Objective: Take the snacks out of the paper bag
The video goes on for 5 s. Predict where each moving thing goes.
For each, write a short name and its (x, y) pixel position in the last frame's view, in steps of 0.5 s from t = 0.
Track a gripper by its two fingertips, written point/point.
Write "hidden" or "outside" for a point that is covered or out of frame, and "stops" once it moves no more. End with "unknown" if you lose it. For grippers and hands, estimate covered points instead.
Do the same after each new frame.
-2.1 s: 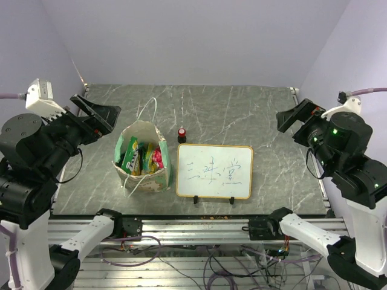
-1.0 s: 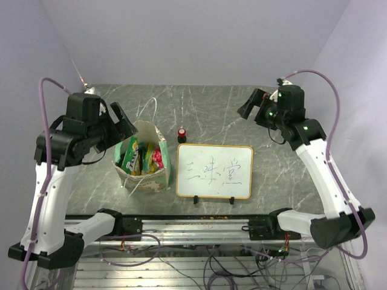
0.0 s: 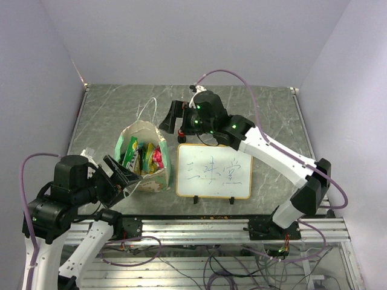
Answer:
green paper bag: (142, 157) (142, 157) (142, 157) (142, 157) (142, 156) (142, 154) (140, 152) (133, 161) stops
green Fox's candy packet: (132, 156) (132, 156) (132, 156) (132, 156) (131, 152) (133, 144) (139, 140) (125, 150) (126, 149) stops
teal snack packet: (123, 159) (123, 159) (123, 159) (123, 159) (123, 159) hidden (151, 143) (144, 149) stops
robot's left gripper: (128, 192)/(141, 177) (131, 195)/(139, 182) (131, 187)/(135, 177) (130, 177)/(132, 174) (121, 168)/(121, 168) (111, 133)/(111, 133) (110, 128)/(110, 128) (85, 134)/(102, 127) (77, 159)/(94, 148) (84, 157)/(96, 148) (84, 159)/(91, 153)
robot's right gripper: (160, 127)/(180, 128) (141, 112)/(161, 112) (140, 114)/(153, 113) (146, 107)/(147, 106) (146, 109)/(146, 108) (155, 119)/(156, 119) (165, 138)/(165, 138) (165, 134)/(165, 134) (167, 134)/(167, 134) (169, 136)/(169, 136) (170, 140)/(170, 140)

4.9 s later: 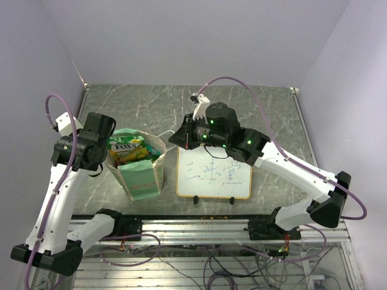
green paper bag: (135, 161) (137, 158) (141, 152) (142, 155) (144, 156) (147, 157) stops
green Fox's candy packet: (128, 149) (133, 145) (144, 134) (141, 139) (143, 141) (147, 142) stops
teal snack packet: (146, 150) (149, 147) (155, 141) (153, 144) (154, 146) (158, 147) stops
robot's left gripper: (83, 160)/(92, 153) (94, 133)/(94, 133) (111, 123)/(111, 123) (107, 136)/(107, 136) (115, 133)/(115, 133) (119, 131)/(119, 131) (120, 133)/(120, 133) (110, 137)/(121, 131) (110, 134)/(122, 124) (121, 136)/(128, 129) (119, 125)/(119, 125)
robot's right gripper: (169, 139)/(170, 139) (171, 139)/(171, 139) (170, 139)/(170, 139) (169, 141)/(171, 141) (168, 127)/(188, 114) (129, 129)/(138, 119) (125, 122)/(126, 122) (127, 124)/(127, 123) (127, 125)/(127, 124) (127, 124)/(128, 124) (131, 125)/(131, 125)

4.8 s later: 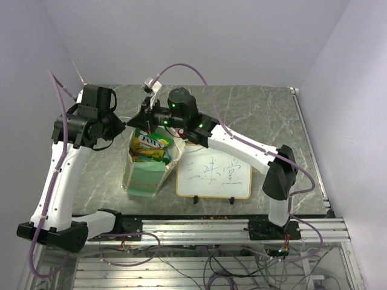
green paper bag: (151, 158) (145, 157) (147, 157) (148, 156) (142, 154) (138, 153) (137, 153) (135, 152) stops
green Fox's candy packet: (152, 144) (144, 140) (145, 141) (146, 143) (144, 143) (142, 141) (147, 135) (185, 94) (232, 88) (265, 116) (275, 131)
teal snack packet: (161, 149) (156, 146) (157, 147) (158, 148) (156, 151) (153, 149) (151, 146) (149, 144) stops
robot's left gripper: (121, 130)/(122, 129) (116, 128)/(116, 128) (117, 129)/(117, 129) (120, 130)/(120, 130) (108, 122)/(108, 122) (109, 117)/(109, 117) (112, 124)/(112, 124) (115, 125)/(115, 125) (116, 123)/(116, 123) (119, 123)/(119, 123) (119, 124)/(119, 124)
robot's right gripper: (128, 124)/(128, 123) (135, 125)/(137, 123) (148, 136)/(159, 122) (145, 143)/(154, 135) (144, 142)/(144, 142) (140, 135)/(140, 134) (145, 132)/(145, 132) (166, 91)/(166, 91) (234, 74)/(235, 74) (283, 106)/(283, 106) (267, 117)/(269, 117)

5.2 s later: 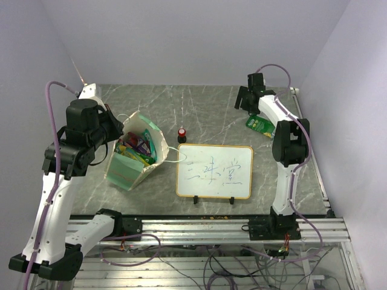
green paper bag: (135, 151) (136, 152) (137, 152) (138, 154) (141, 158) (144, 161) stops
teal snack packet: (149, 144) (149, 145) (150, 146) (152, 148) (154, 151) (157, 154) (159, 154) (159, 153) stops
robot's left gripper: (122, 125)/(122, 125) (121, 125)/(121, 125) (122, 125)/(122, 125) (122, 119)/(122, 119) (124, 122)/(124, 122) (131, 133)/(131, 133) (137, 136)/(137, 136) (136, 137)/(136, 137) (136, 137)/(136, 137) (136, 140)/(136, 140) (134, 142)/(134, 142)
robot's right gripper: (238, 108)/(250, 112) (207, 115)/(221, 118) (165, 146)/(174, 143) (164, 158)/(164, 158) (165, 171)/(165, 170) (178, 170)/(179, 169) (161, 166)/(167, 161) (159, 161)/(164, 160) (160, 156)/(165, 157) stops

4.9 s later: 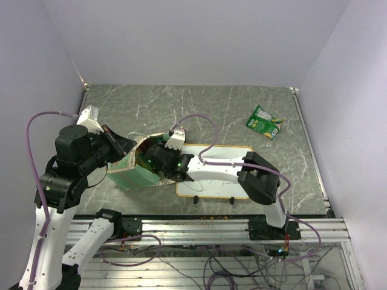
green paper bag: (143, 163) (141, 162) (141, 161) (140, 161) (141, 161) (139, 158) (140, 159) (137, 156) (134, 155) (135, 155) (139, 158)
teal snack packet: (160, 150) (155, 149) (151, 148) (151, 147) (147, 144) (172, 98) (222, 71) (254, 101) (260, 114) (262, 120) (263, 121)
robot's left gripper: (135, 142)/(135, 142) (130, 143)/(130, 143) (127, 141)/(127, 141) (124, 139)/(124, 139) (122, 139)/(122, 139) (122, 138)/(122, 138) (121, 138)/(121, 138) (124, 137)/(124, 137) (126, 136)/(126, 136) (126, 132)/(126, 132) (123, 129)/(123, 129)
robot's right gripper: (160, 154)/(164, 155) (158, 156)/(159, 156) (152, 155)/(152, 155) (150, 155)/(150, 155) (149, 141)/(149, 141) (165, 113)/(166, 113) (220, 62)/(221, 62) (261, 98)/(261, 98) (264, 101)/(264, 102) (273, 121)/(273, 121) (273, 126)/(279, 131)

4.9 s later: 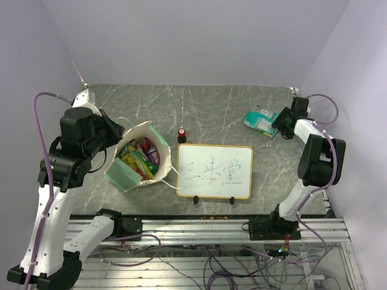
green paper bag: (138, 158) (141, 159) (142, 159) (142, 158) (139, 154) (144, 161) (146, 165) stops
robot's left gripper: (122, 128)/(122, 128) (116, 119)/(116, 119) (123, 121)/(123, 121) (124, 120)/(124, 120) (124, 104)/(124, 104) (133, 143)/(133, 143) (141, 144)/(141, 144) (139, 147)/(139, 147) (138, 150)/(138, 150) (138, 151)/(138, 151) (137, 154)/(137, 154)
robot's right gripper: (274, 127)/(281, 133) (235, 109)/(248, 112) (180, 132)/(190, 131) (169, 166)/(180, 163) (167, 174)/(169, 173) (169, 182)/(177, 178) (166, 175)/(175, 167) (147, 170)/(153, 166) (146, 169)/(156, 162) (137, 165)/(148, 158) (140, 164)/(141, 163)

